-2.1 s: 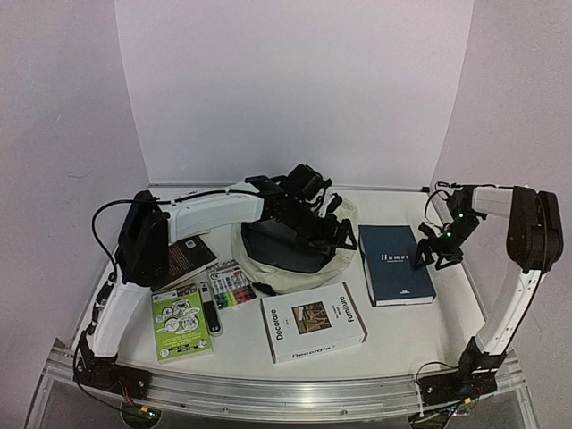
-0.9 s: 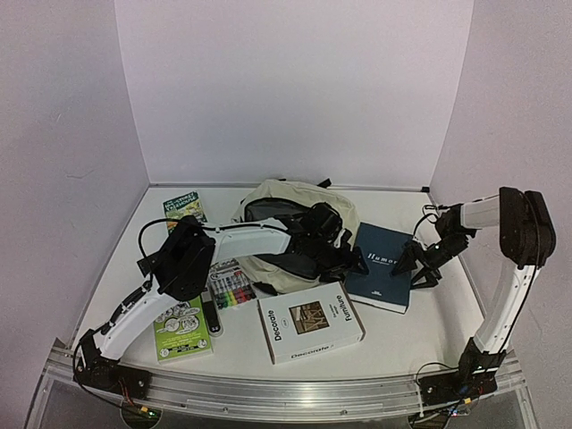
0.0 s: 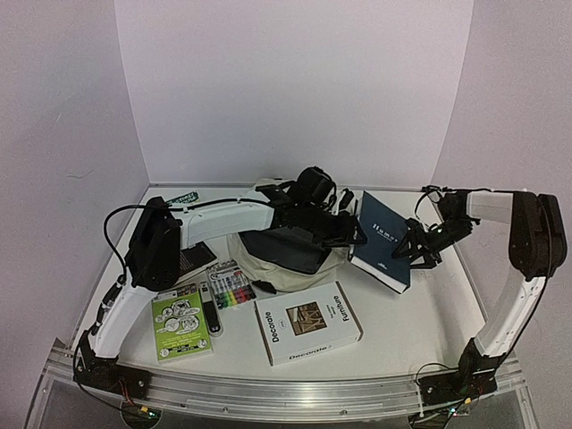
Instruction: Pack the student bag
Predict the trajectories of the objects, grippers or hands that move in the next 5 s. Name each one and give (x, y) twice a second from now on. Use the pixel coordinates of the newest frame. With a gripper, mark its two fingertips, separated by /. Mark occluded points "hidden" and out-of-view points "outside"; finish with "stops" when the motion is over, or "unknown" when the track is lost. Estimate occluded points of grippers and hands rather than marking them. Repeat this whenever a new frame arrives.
dark blue Humor book: (382, 241) (366, 221) (352, 210) (349, 219) (357, 232) (341, 214) (344, 184) (345, 173) (345, 161) (347, 127) (349, 93)
robot's left gripper: (352, 245)/(367, 243) (352, 241)/(358, 239) (330, 230)/(337, 233) (317, 237)/(321, 241) (321, 254)/(323, 263) (299, 213)/(299, 222) (310, 179)/(309, 187) (310, 173)/(310, 180) (310, 171)/(312, 200) (288, 161)/(327, 185) (292, 137)/(318, 117)
robot's right gripper: (392, 256)/(403, 266) (370, 238)/(384, 250) (391, 161)/(405, 174) (408, 198)/(412, 180) (412, 219)/(409, 190) (401, 181)/(417, 183) (393, 183)/(411, 203) (395, 175)/(404, 201) (395, 170)/(397, 179) (400, 120)/(401, 129) (380, 114)/(380, 124)

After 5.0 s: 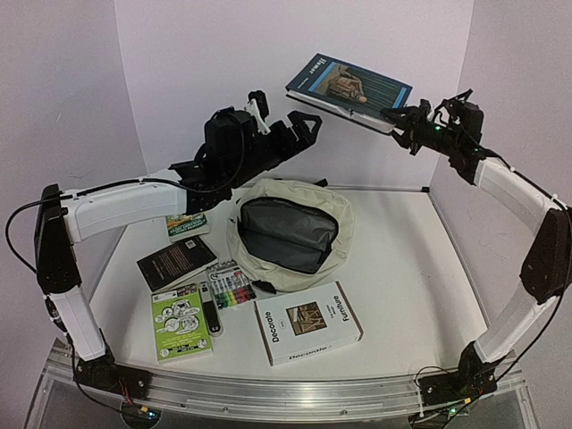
dark blue Humor book: (349, 93) (329, 110) (310, 126) (284, 155) (252, 219) (255, 249) (262, 258) (279, 248) (277, 232) stops
cream backpack with grey lining: (290, 236) (290, 236) (290, 236) (290, 236) (290, 236) (292, 236) (294, 235) (302, 235) (302, 237) stops
robot's left gripper: (290, 139)/(317, 120) (294, 127)/(305, 102) (296, 127)/(301, 108) (268, 163)/(271, 155) (232, 225)/(236, 216) (224, 252)/(228, 243) (236, 260)/(241, 251) (264, 259)/(269, 250) (250, 234)/(253, 226) (246, 233)/(248, 225) (246, 231)/(248, 224)
robot's right gripper: (382, 113)/(382, 122) (359, 117)/(359, 127) (346, 129)/(346, 139) (343, 152)/(355, 170) (308, 197)/(324, 191) (288, 242)/(301, 227) (309, 238)/(309, 238) (314, 208)/(314, 208) (314, 212)/(314, 212) (311, 216)/(311, 216) (308, 218)/(308, 218)

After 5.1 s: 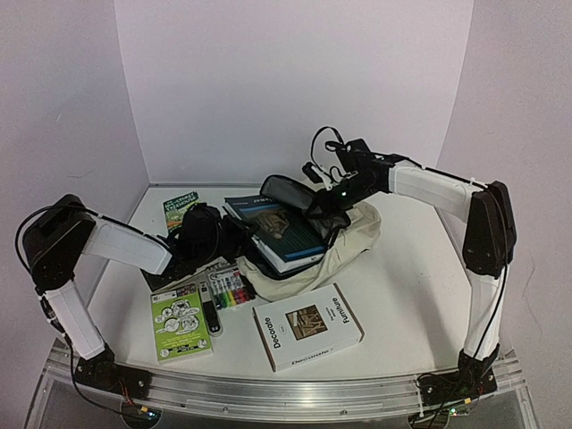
dark blue Humor book: (276, 232) (288, 226) (297, 221) (308, 218) (309, 224) (317, 226) (326, 228) (329, 230) hidden hidden hidden
cream backpack with grey lining: (307, 240) (307, 237) (309, 235) (313, 234) (313, 237) (316, 237) (319, 236) stops
robot's left gripper: (253, 232)/(255, 224) (273, 230)/(275, 223) (292, 212)/(293, 205) (305, 221)/(308, 214) (305, 233)/(312, 214) (298, 244)/(307, 229) (319, 233)/(323, 228) (307, 240)/(319, 224) (288, 216)/(312, 200) (262, 296)/(290, 295) (246, 318)/(275, 317)
robot's right gripper: (307, 216)/(307, 216) (304, 214)/(304, 214) (298, 211)/(298, 211) (314, 210)/(314, 210) (316, 211)/(316, 211) (318, 218)/(319, 218) (318, 213)/(319, 212) (337, 205)/(339, 205) (341, 218)/(351, 214) (361, 237)/(375, 232) (343, 302)/(355, 303)

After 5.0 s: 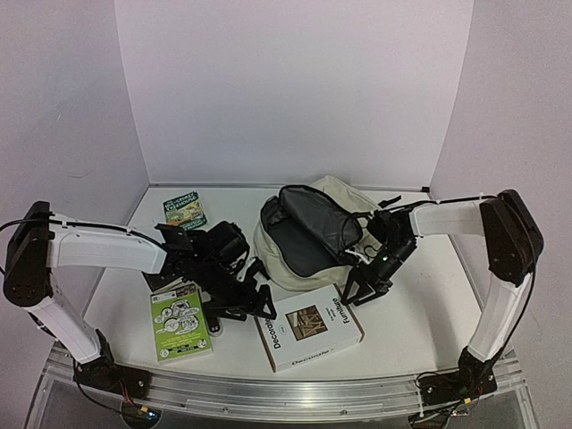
white Decorate Furniture book: (307, 327) (303, 329) (306, 307) (315, 295) (310, 277) (302, 257) (290, 229) (282, 222) (287, 238) (299, 233) (302, 231)
robot's left gripper: (246, 318)/(275, 317) (252, 329)/(281, 330) (251, 320)/(283, 324) (260, 282)/(287, 301) (280, 280)/(301, 303) (292, 281)/(298, 283) (248, 203)/(253, 199) (259, 230)/(264, 225) (269, 240)/(274, 235) (281, 234)/(285, 229) (282, 235)/(287, 229)
robot's right gripper: (343, 302)/(355, 303) (336, 311)/(341, 311) (343, 285)/(343, 285) (351, 266)/(351, 266) (352, 270)/(352, 270) (343, 251)/(343, 242) (331, 204)/(350, 193) (326, 214)/(350, 205) (346, 215)/(346, 214) (359, 194)/(359, 194) (361, 195)/(361, 195)

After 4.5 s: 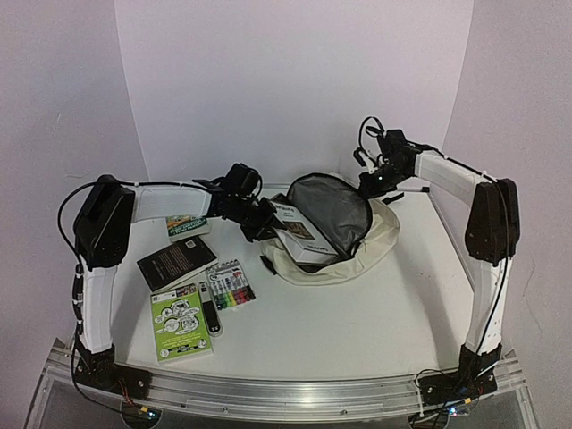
robot's left gripper: (281, 234)/(285, 229) (282, 235)/(287, 229) (279, 228)/(296, 210) (247, 222)/(263, 211) (255, 215)/(265, 205) (262, 218)/(269, 210) (263, 224)/(268, 218) (265, 228)/(268, 224) (267, 225)/(267, 225) (259, 223)/(259, 223) (260, 220)/(260, 220)
robot's right gripper: (359, 194)/(359, 194) (361, 195)/(361, 195) (352, 187)/(372, 184) (323, 190)/(341, 185) (285, 215)/(305, 207) (282, 218)/(303, 209) (280, 221)/(301, 212) (281, 225)/(303, 216) (274, 229)/(298, 217) (280, 228)/(294, 219) (281, 233)/(293, 225)

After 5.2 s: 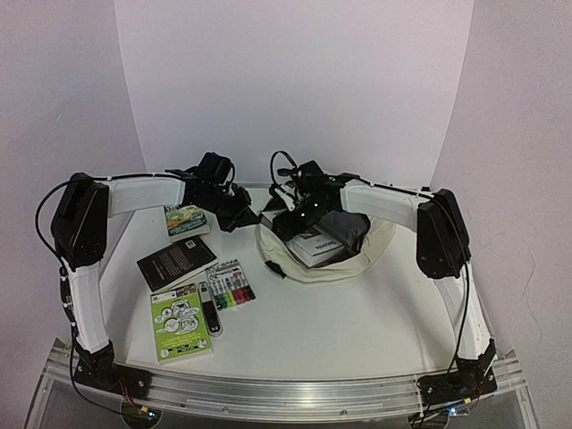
white Decorate Furniture book: (303, 236) (303, 239) (303, 239) (304, 239) (304, 240) (303, 238) (301, 240) (299, 247) (296, 253) stops
cream backpack with grey lining: (325, 230) (324, 231) (324, 231) (324, 231) (324, 231) (324, 230) (322, 233) (320, 240) (318, 247) stops
robot's left gripper: (258, 221)/(258, 221) (242, 227)/(259, 216) (270, 258)/(286, 250) (282, 261)/(296, 254) (289, 263)/(292, 261) (294, 257)/(294, 257) (296, 243)/(297, 243) (279, 249)/(296, 239) (246, 239)/(272, 225) (242, 248)/(263, 237) (247, 248)/(259, 242)
robot's right gripper: (276, 235)/(294, 224) (300, 223)/(320, 210) (307, 241)/(326, 229) (306, 254)/(325, 241) (305, 261)/(322, 249) (303, 252)/(318, 242) (306, 252)/(318, 244) (308, 277)/(322, 263) (283, 230)/(296, 223) (272, 233)/(285, 226) (266, 242)/(279, 235)

